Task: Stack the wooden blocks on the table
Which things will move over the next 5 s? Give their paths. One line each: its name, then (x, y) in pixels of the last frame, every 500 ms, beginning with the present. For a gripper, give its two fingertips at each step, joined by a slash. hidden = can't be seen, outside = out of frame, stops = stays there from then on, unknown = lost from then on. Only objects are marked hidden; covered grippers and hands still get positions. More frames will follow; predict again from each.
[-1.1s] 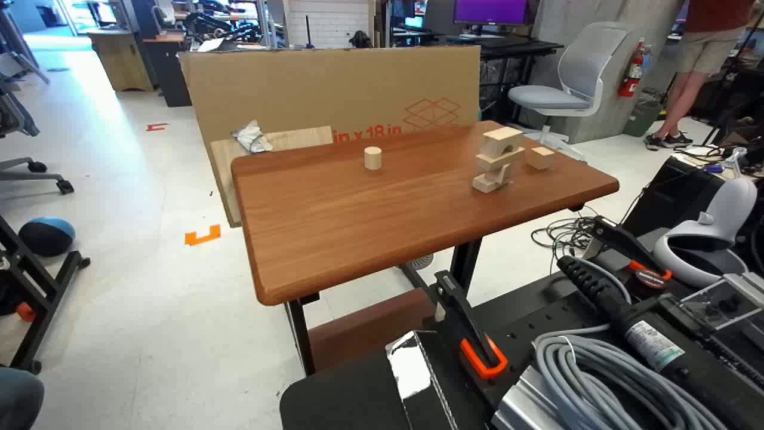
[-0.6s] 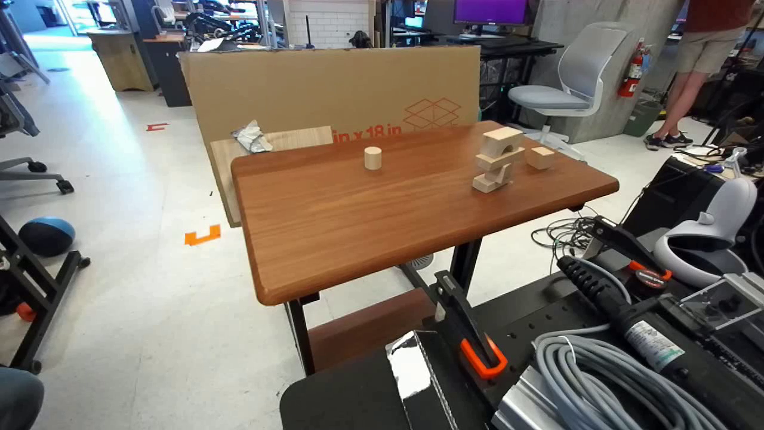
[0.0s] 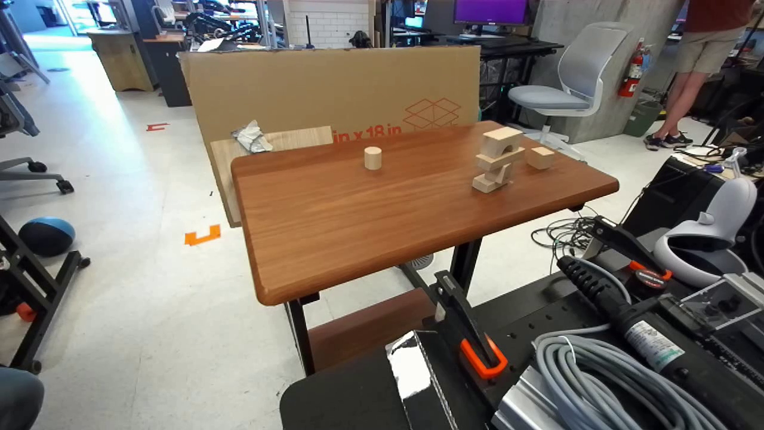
small wooden cube block: (541, 158) (541, 158) (541, 158) (541, 158) (541, 158) (541, 158) (541, 158) (541, 158) (541, 158) (540, 154) (531, 131)
gripper: outside outside (662, 8)/(632, 5) (617, 69)/(586, 68) (594, 104)/(564, 105) (572, 122)/(543, 124) (556, 134)/(528, 137) (557, 142)/(529, 149) (547, 155)/(528, 162) (538, 160)/(528, 164) (532, 126)/(521, 129)

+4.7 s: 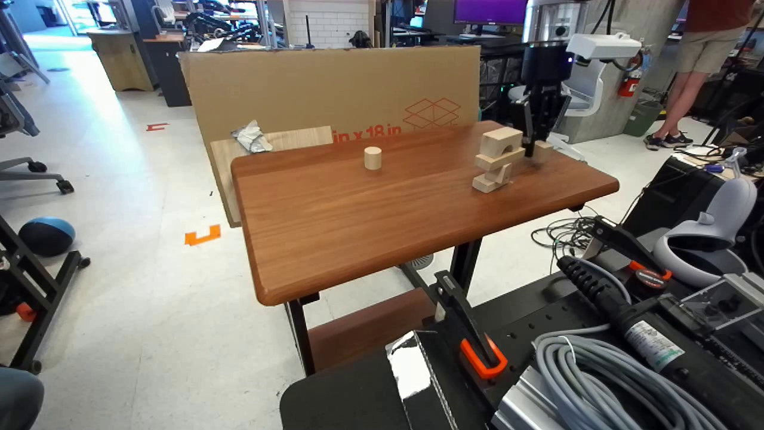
small wooden cube block: (540, 152) (524, 112) (511, 106) (524, 101) (529, 100) (525, 107) (523, 115) (517, 120) (514, 122) stops
gripper: (537, 154)/(527, 157) (525, 106)/(514, 108) (506, 112)/(495, 114) (517, 104)/(506, 106) (523, 105)/(513, 107) (520, 110)/(510, 113) (519, 121)/(510, 125) (511, 123)/(502, 128) (507, 124)/(499, 129) (506, 120)/(489, 129) (525, 98)/(500, 109)

